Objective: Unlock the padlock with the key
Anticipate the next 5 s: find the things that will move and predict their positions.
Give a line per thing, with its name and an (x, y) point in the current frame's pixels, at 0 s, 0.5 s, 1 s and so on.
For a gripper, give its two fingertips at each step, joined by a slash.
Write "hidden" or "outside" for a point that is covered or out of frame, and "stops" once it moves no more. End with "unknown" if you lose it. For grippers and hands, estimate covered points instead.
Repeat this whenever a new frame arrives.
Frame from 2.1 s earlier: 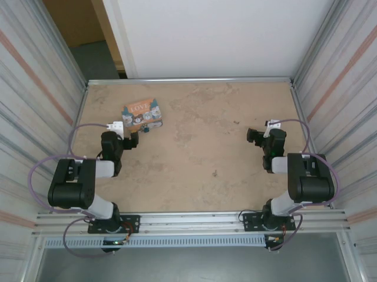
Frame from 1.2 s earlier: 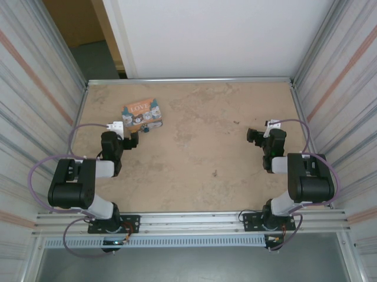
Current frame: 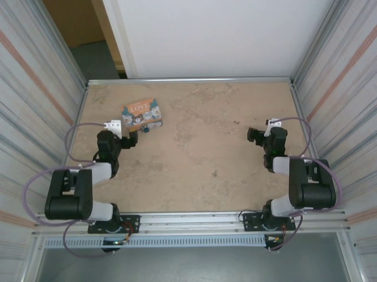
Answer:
orange LOVE tin box: (142, 116) (142, 116) (142, 116) (142, 116) (142, 116) (142, 116) (142, 116) (142, 116) (145, 116) (156, 119) (171, 125)
small blue padlock: (145, 129) (145, 129) (145, 129) (145, 129) (145, 129) (145, 129) (145, 129) (145, 129) (148, 129) (156, 132) (168, 138)
robot's left gripper: (113, 130)/(133, 130) (107, 121)/(128, 119) (112, 137)/(130, 129) (119, 144)/(134, 134) (121, 148)/(135, 137) (114, 139)/(127, 126) (114, 122)/(125, 110) (118, 116)/(129, 104) (125, 113)/(133, 106) (139, 110)/(147, 107) (159, 115)/(168, 113)
robot's right gripper: (253, 128)/(273, 131) (258, 122)/(278, 126) (255, 125)/(275, 130) (245, 139)/(263, 145) (234, 149)/(252, 154) (234, 149)/(252, 154) (234, 149)/(252, 153) stops

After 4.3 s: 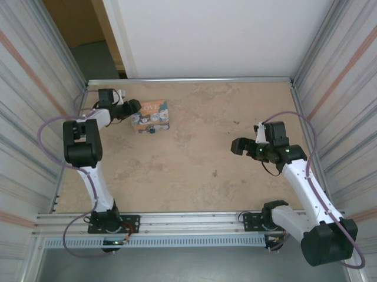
orange LOVE tin box: (150, 116) (165, 122) (180, 129) (187, 132) stops
small blue padlock: (151, 130) (163, 135) (174, 141) (180, 145) (182, 147) stops
robot's left gripper: (133, 111)/(141, 107) (150, 112)/(159, 110) (170, 117)/(179, 116) (173, 119)/(182, 119) (172, 126)/(182, 125) (162, 121)/(173, 120) (150, 136)/(162, 135) (147, 135)/(160, 134) stops
robot's right gripper: (233, 147)/(251, 151) (233, 147)/(251, 151) (233, 147)/(251, 151) (233, 147)/(251, 151) (232, 148)/(250, 152) (224, 158)/(237, 160) (217, 169)/(224, 171) (215, 172)/(220, 173) (214, 173)/(219, 174) stops

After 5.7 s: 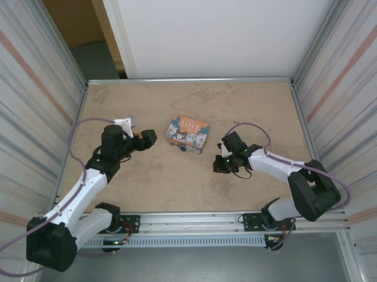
small metal key: hidden hidden (201, 134) (194, 136) (192, 137) (191, 136) (194, 134) (193, 136) (190, 136) stops
robot's left gripper: (142, 134)/(155, 133) (159, 130)/(167, 134) (181, 128)/(184, 134) (190, 129)/(193, 135) (193, 131)/(195, 135) (194, 133)/(194, 134) (193, 130)/(193, 130) (192, 128)/(192, 128) stops
robot's right gripper: (215, 169)/(215, 169) (213, 145)/(213, 145) (203, 134)/(203, 134) (196, 137)/(196, 137) (195, 139)/(195, 139) (194, 137)/(194, 137) (201, 130)/(204, 126) (194, 137)/(196, 133) (191, 136)/(192, 134) (191, 134)/(192, 133) (192, 133)/(192, 133)

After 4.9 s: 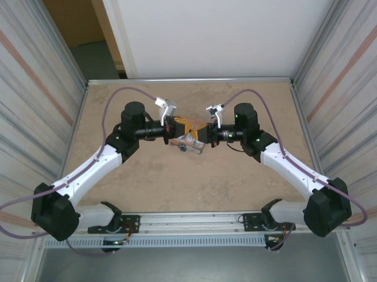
orange LOVE tin box: (188, 134) (188, 134) (188, 134) (188, 134) (188, 134) (188, 134) (188, 134) (189, 130) (190, 126) stops
small blue padlock: (183, 147) (183, 147) (183, 147) (183, 147) (183, 147) (183, 147) (183, 147) (183, 144) (183, 139) stops
small metal key: (189, 133) (189, 132) (188, 131) (188, 130) (189, 131) (198, 136) (193, 136) (193, 131) (194, 126) stops
robot's left gripper: (191, 126)/(191, 126) (191, 126)/(191, 126) (191, 125)/(191, 125) (191, 125)/(191, 125) (189, 123)/(191, 126) (168, 130)/(177, 136) (165, 148)/(174, 146) (174, 141)/(182, 138) (175, 131)/(182, 129) (180, 143)/(189, 145) (178, 142)/(185, 144)
robot's right gripper: (192, 133)/(192, 133) (191, 132)/(192, 131) (191, 131)/(191, 130) (191, 131)/(191, 130) (192, 131)/(192, 131) (200, 138)/(200, 138) (194, 137)/(194, 137) (196, 132)/(196, 132) (196, 126)/(196, 126) stops

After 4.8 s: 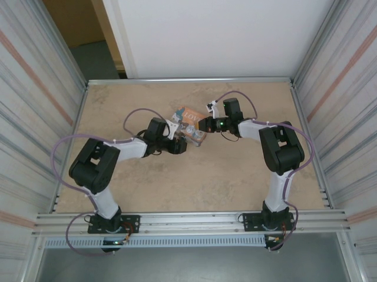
orange LOVE tin box: (190, 126) (190, 126) (190, 125) (191, 125) (191, 125) (193, 125) (194, 125) (196, 125) stops
small metal key: (194, 126) (194, 126) (194, 125) (194, 125) (195, 125) (197, 129) (201, 143) (201, 156) (201, 154) (200, 150) (200, 148)
robot's left gripper: (180, 144)/(187, 147) (180, 140)/(186, 142) (182, 139)/(188, 141) (184, 141)/(190, 141) (186, 140)/(189, 140) (189, 142)/(192, 142) (191, 140)/(194, 140) (191, 141)/(194, 140) stops
robot's right gripper: (196, 126)/(196, 126) (196, 126)/(196, 126) (196, 126)/(196, 126) (196, 126)/(196, 126) (196, 125)/(196, 125) (199, 124)/(199, 124) (201, 147)/(201, 147) (202, 158)/(202, 158) (202, 156)/(202, 156) (201, 151)/(201, 151) (202, 149)/(202, 149)

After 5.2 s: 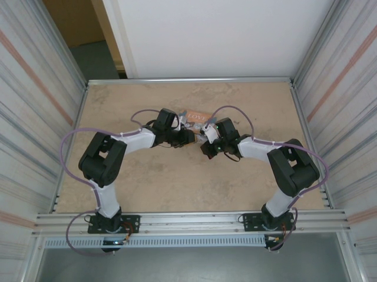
orange LOVE tin box: (197, 126) (196, 126) (196, 126) (196, 125) (195, 124) (194, 124) (192, 123) stops
small metal key: (200, 147) (199, 145) (198, 143) (198, 142) (198, 139) (196, 138) (194, 138) stops
robot's right gripper: (201, 148)/(201, 148) (200, 146)/(200, 146) (199, 145)/(199, 145) (199, 144)/(199, 144) (200, 141)/(200, 141) (198, 140)/(198, 140) (196, 140)/(196, 140) stops

